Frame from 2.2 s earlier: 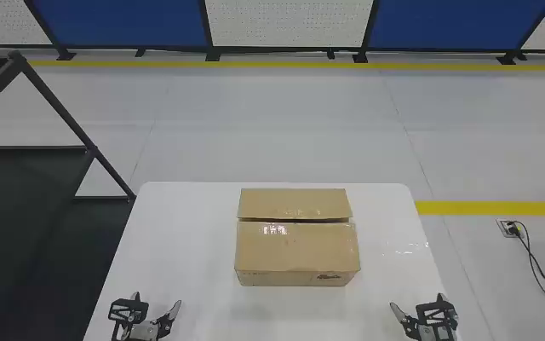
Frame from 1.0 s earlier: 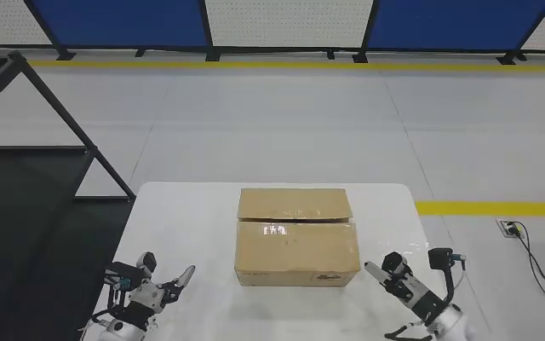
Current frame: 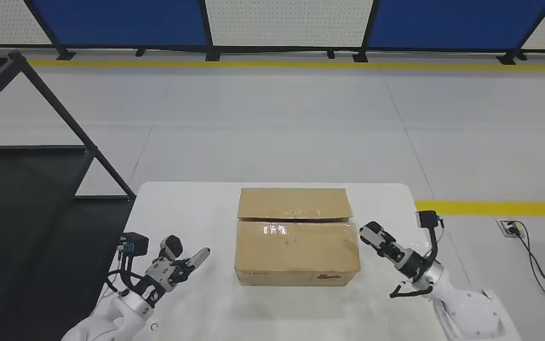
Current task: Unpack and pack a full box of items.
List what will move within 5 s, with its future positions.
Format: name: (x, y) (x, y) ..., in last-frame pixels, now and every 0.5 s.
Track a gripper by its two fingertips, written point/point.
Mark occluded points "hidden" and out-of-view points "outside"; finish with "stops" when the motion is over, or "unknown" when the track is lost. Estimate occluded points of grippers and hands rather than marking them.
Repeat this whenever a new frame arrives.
robot's left gripper: (174, 239)/(209, 251) (176, 244)/(210, 254) (176, 244)/(210, 254) (176, 244)/(210, 254) (176, 244)/(210, 254) (176, 244)/(210, 254) (176, 244)/(210, 254) (176, 244)/(210, 254) (176, 241)/(208, 252) (167, 244)/(198, 253) (163, 247)/(194, 256)
robot's right gripper: (361, 230)/(365, 228) (365, 230)/(358, 225) (395, 274)/(365, 246) (373, 335)/(355, 291) (348, 339)/(345, 307) (333, 322)/(338, 299) (352, 328)/(342, 295) (361, 229)/(349, 243) (352, 203)/(343, 233) (353, 180)/(343, 213) (338, 148)/(331, 182)

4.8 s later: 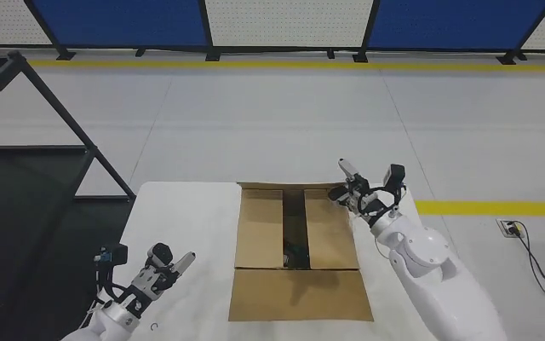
robot's left gripper: (163, 247)/(194, 256) (163, 247)/(194, 256) (163, 248)/(194, 257) (160, 251)/(192, 259) (160, 251)/(192, 259) (160, 251)/(192, 258) (150, 248)/(183, 253) (155, 249)/(187, 255) (158, 250)/(189, 256) (158, 253)/(188, 258) (141, 256)/(171, 254)
robot's right gripper: (342, 159)/(334, 192) (337, 148)/(330, 182) (340, 131)/(327, 168) (319, 137)/(319, 176) (309, 144)/(315, 182) (300, 131)/(299, 169) (288, 168)/(294, 202) (274, 194)/(289, 221) (260, 209)/(284, 231) (261, 190)/(273, 217) (214, 182)/(234, 207)

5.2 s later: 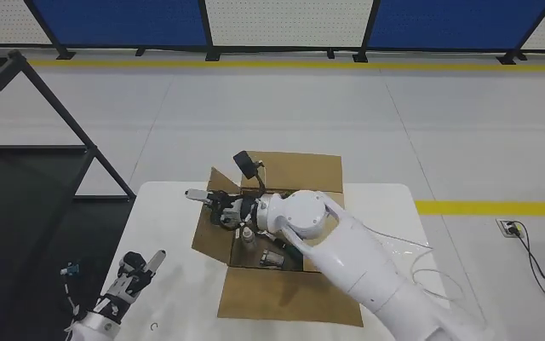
robot's left gripper: (135, 257)/(164, 253) (137, 254)/(169, 249) (160, 249)/(198, 245) (171, 255)/(209, 254) (183, 258)/(222, 261) (167, 254)/(207, 254) (124, 240)/(163, 239) (119, 235)/(154, 242) (146, 212)/(174, 225) (226, 211)/(262, 230) (242, 217)/(280, 238)
robot's right gripper: (188, 192)/(216, 214) (183, 203)/(215, 223) (188, 197)/(216, 219) (210, 170)/(228, 191) (255, 167)/(263, 189) (278, 172)/(282, 194) (292, 181)/(291, 198) (315, 179)/(310, 198) (328, 193)/(312, 199) (362, 222)/(342, 219) (361, 222)/(343, 220)

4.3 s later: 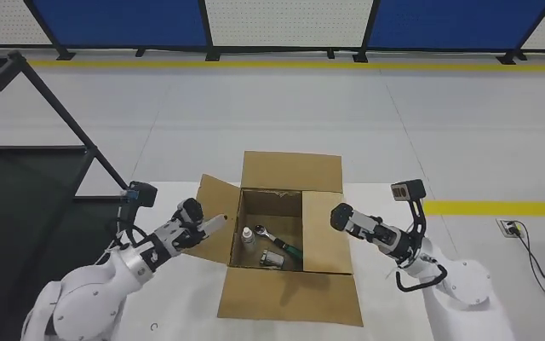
robot's left gripper: (196, 204)/(226, 219) (242, 217)/(280, 238) (260, 223)/(293, 240) (290, 230)/(324, 236) (305, 221)/(338, 226) (316, 214)/(350, 223) (333, 203)/(371, 214) (352, 201)/(393, 212) (349, 194)/(388, 203) (318, 196)/(352, 207) (261, 192)/(287, 204)
robot's right gripper: (352, 215)/(332, 212) (361, 222)/(343, 220) (371, 222)/(350, 218) (404, 248)/(380, 240) (409, 266)/(380, 252) (415, 275)/(379, 255) (380, 300)/(352, 267) (360, 288)/(344, 257) (353, 256)/(363, 242) (358, 233)/(374, 234) (365, 234)/(381, 240)

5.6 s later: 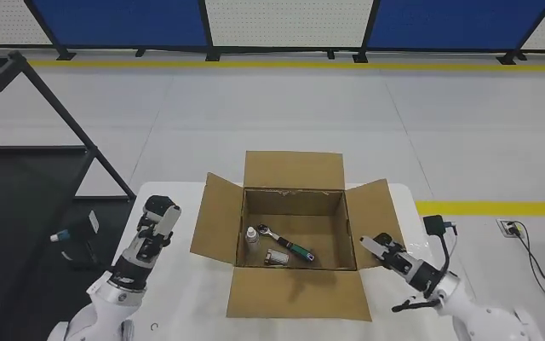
small white bottle: (252, 239) (252, 239) (252, 239) (252, 239) (252, 239) (252, 239) (252, 239) (257, 235) (265, 230) (274, 226) (283, 232)
robot's left gripper: (164, 198)/(176, 209) (109, 221)/(113, 234) (103, 226)/(105, 240) (70, 223)/(50, 230) (47, 232)/(14, 238) (47, 232)/(14, 238) (44, 238)/(11, 242) (40, 241)/(7, 245) (58, 237)/(29, 240) (86, 232)/(65, 234) (95, 233)/(78, 233)
robot's right gripper: (361, 240)/(377, 240) (303, 238)/(329, 225) (282, 230)/(312, 217) (255, 253)/(287, 213) (255, 244)/(285, 208) (256, 258)/(277, 215) (249, 250)/(262, 216) (250, 236)/(252, 229) (254, 227)/(257, 221) (267, 227)/(271, 221) (285, 233)/(290, 226)

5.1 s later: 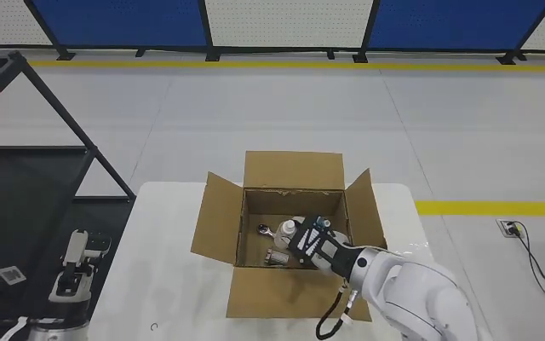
small white bottle: (285, 234) (265, 247) (265, 248) (268, 250) (268, 250) (268, 250) (268, 250) (268, 250) (270, 249) (281, 247) (295, 246)
silver metal socket: (277, 257) (280, 260) (282, 263) (282, 263) (281, 263) (281, 263) (281, 263) (281, 263) (283, 264) (288, 266) (295, 269)
robot's right gripper: (285, 233)/(290, 226) (286, 232)/(287, 232) (285, 228)/(285, 228) (270, 238)/(302, 207) (264, 235)/(306, 214) (264, 238)/(307, 225) (257, 239)/(301, 241) (256, 238)/(293, 241) (270, 235)/(281, 237) (282, 221)/(292, 225) (298, 228)/(317, 236)

